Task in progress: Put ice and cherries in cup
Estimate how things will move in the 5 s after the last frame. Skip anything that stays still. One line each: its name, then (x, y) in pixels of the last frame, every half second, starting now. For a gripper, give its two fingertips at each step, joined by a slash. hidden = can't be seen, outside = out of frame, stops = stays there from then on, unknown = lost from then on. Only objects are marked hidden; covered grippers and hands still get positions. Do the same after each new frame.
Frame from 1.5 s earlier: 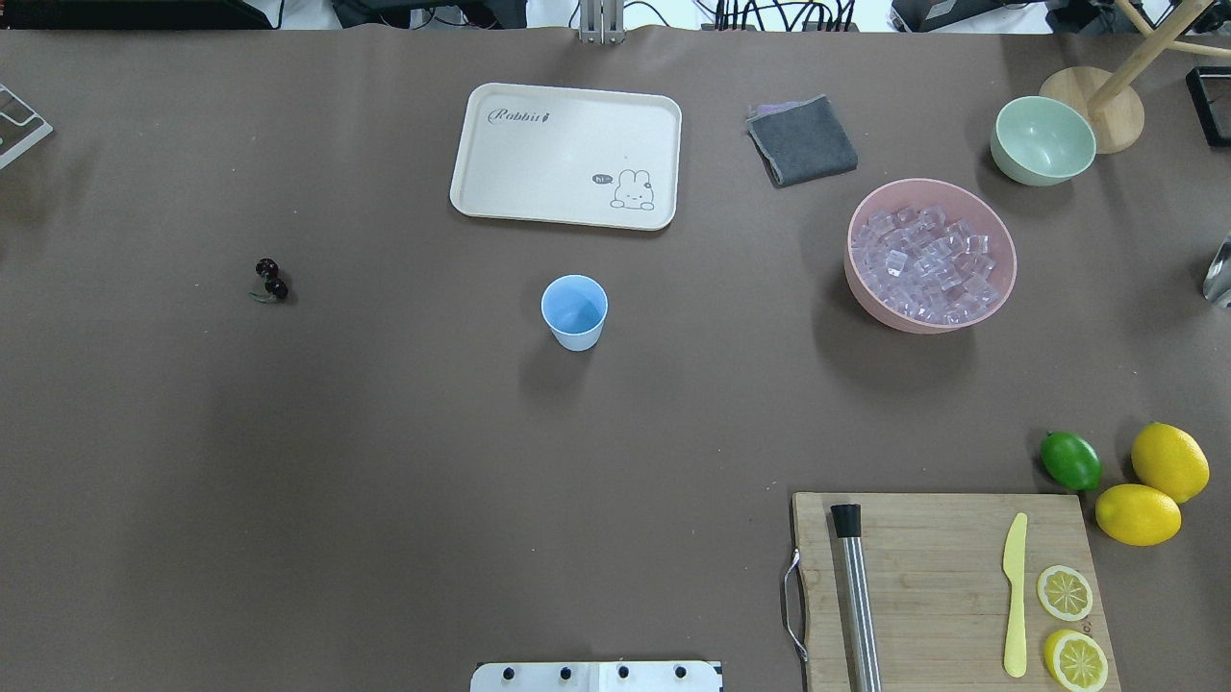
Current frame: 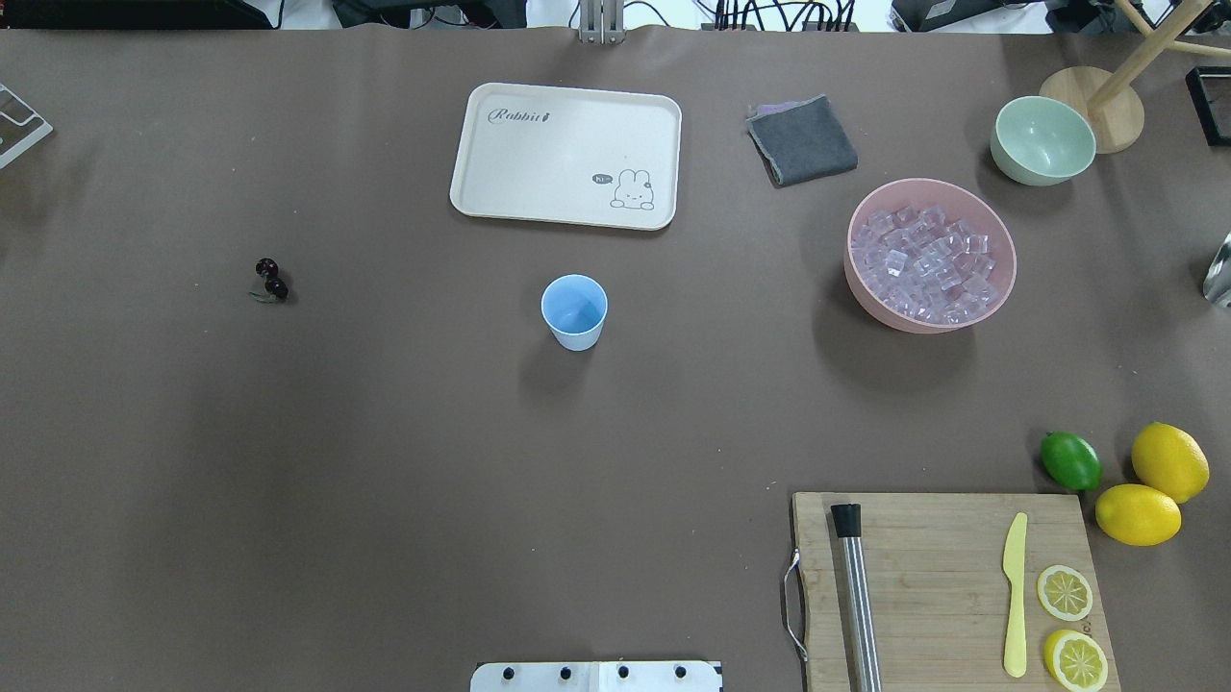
clear ice cube: (919, 265) (919, 265) (919, 265) (919, 265) (919, 265) (919, 265) (919, 265) (919, 265) (918, 265) (917, 243) (840, 215)
robot's right gripper: outside (1130, 183)/(1207, 165) (955, 235)/(1019, 212) (922, 244)/(975, 215) (911, 243)/(958, 213) (910, 249)/(954, 221) (912, 257)/(956, 229) (912, 267)/(954, 241) (911, 268)/(941, 249) (911, 250)/(937, 234) (831, 210)/(866, 202)

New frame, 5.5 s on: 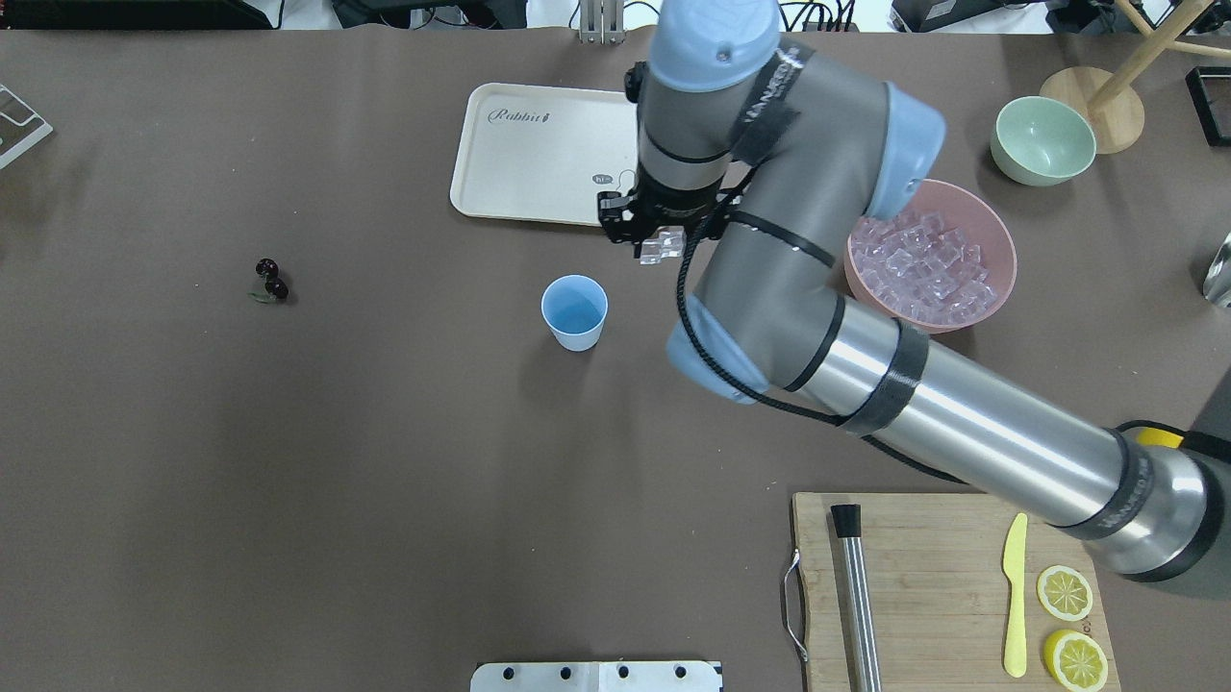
clear ice cube: (660, 246) (586, 276) (574, 295) (568, 313) stops
robot's right gripper: (643, 249)/(683, 248) (568, 276)/(610, 276) (549, 283)/(590, 282) (550, 287)/(599, 286) (555, 277)/(634, 274) (758, 227)/(832, 212) (897, 227)/(967, 207) (895, 245)/(954, 231) (877, 245)/(923, 236) (886, 251)/(924, 244) (890, 263)/(927, 256)

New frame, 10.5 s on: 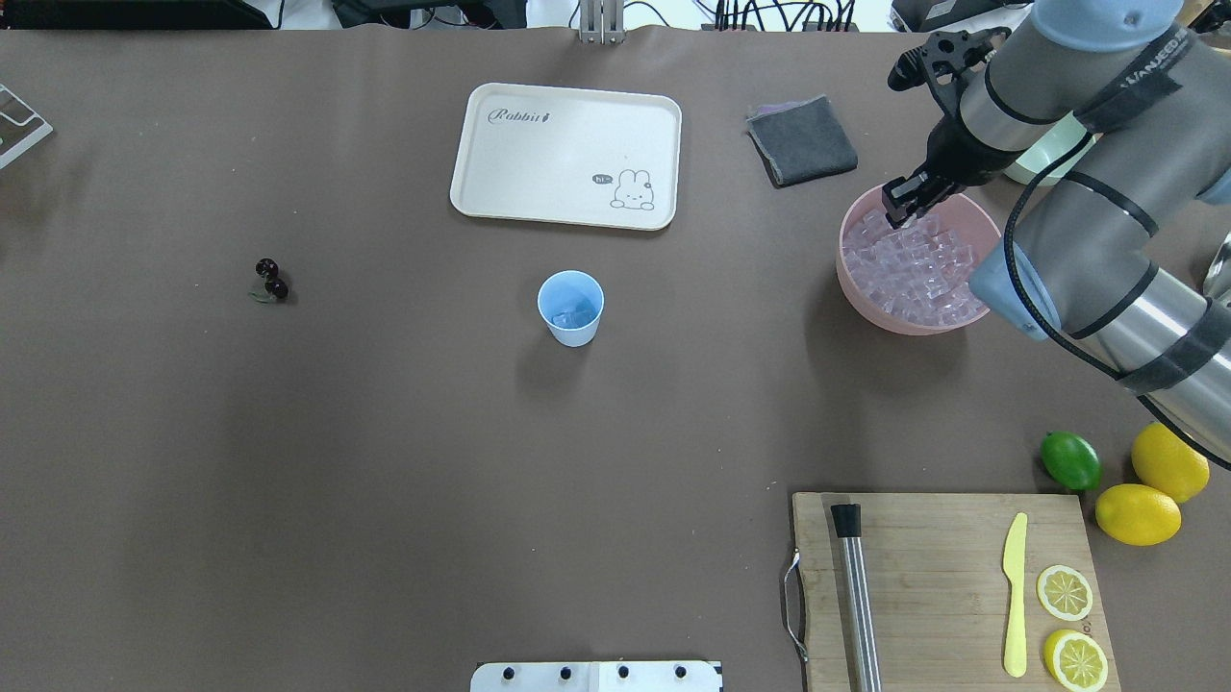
clear ice cube: (898, 223) (860, 204) (720, 219) (650, 243) (572, 259) (575, 303) (580, 313) stops
robot's left gripper: outside outside outside outside outside outside outside outside outside outside (99, 218)/(172, 228)
robot's right gripper: (892, 220)/(911, 211) (856, 202)/(877, 194) (704, 222)/(729, 217) (633, 249)/(659, 244) (555, 263)/(581, 260) (564, 268)/(591, 265) (552, 272)/(633, 263) (749, 222)/(829, 213) (1099, 211)/(1178, 199) outside outside

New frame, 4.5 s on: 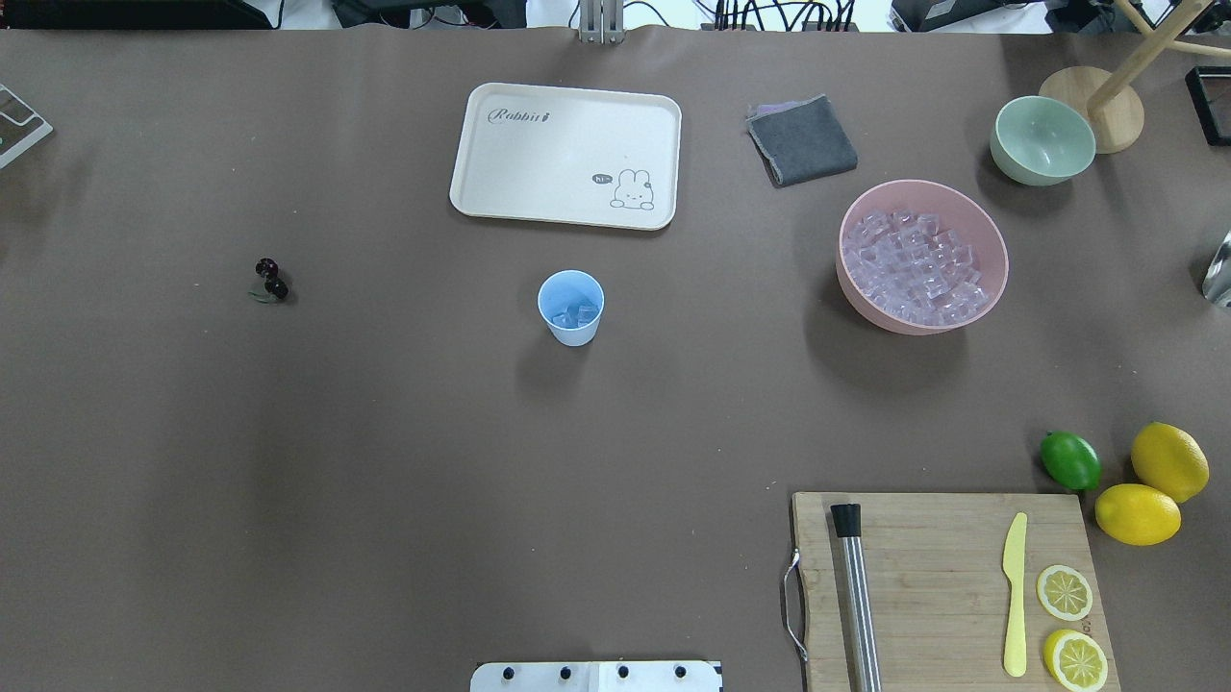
pair of dark cherries: (271, 281) (271, 281) (271, 281) (271, 281) (273, 283) (306, 281) (403, 272) (500, 262) (550, 270) (564, 290) (573, 300)
robot's left gripper: outside (111, 225)/(184, 235) (218, 258)/(282, 273) (252, 257)/(308, 273) (264, 265)/(298, 274) (274, 264)/(291, 268) (322, 219)/(341, 222) (483, 226)/(503, 224) (539, 258)/(560, 255) (537, 270)/(563, 265) (496, 275)/(565, 261)

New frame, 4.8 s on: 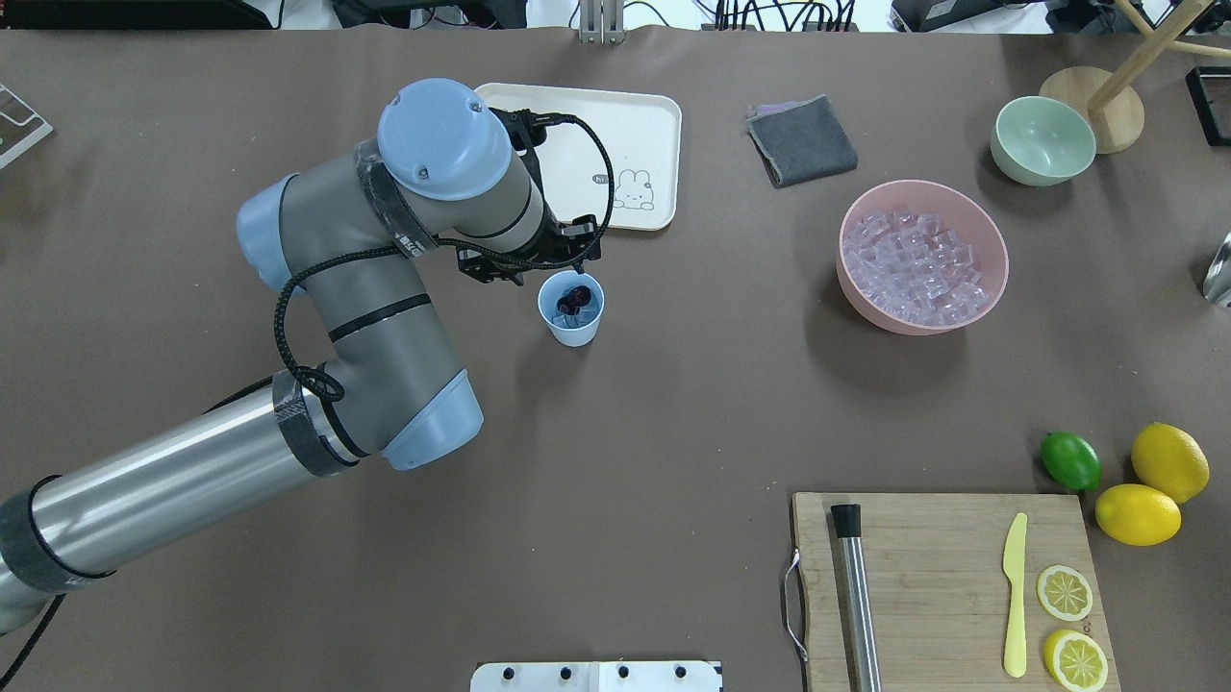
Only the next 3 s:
robot's left gripper: (526, 276)/(575, 266) (383, 239)/(457, 223) (96, 153)/(171, 147) outside outside stops

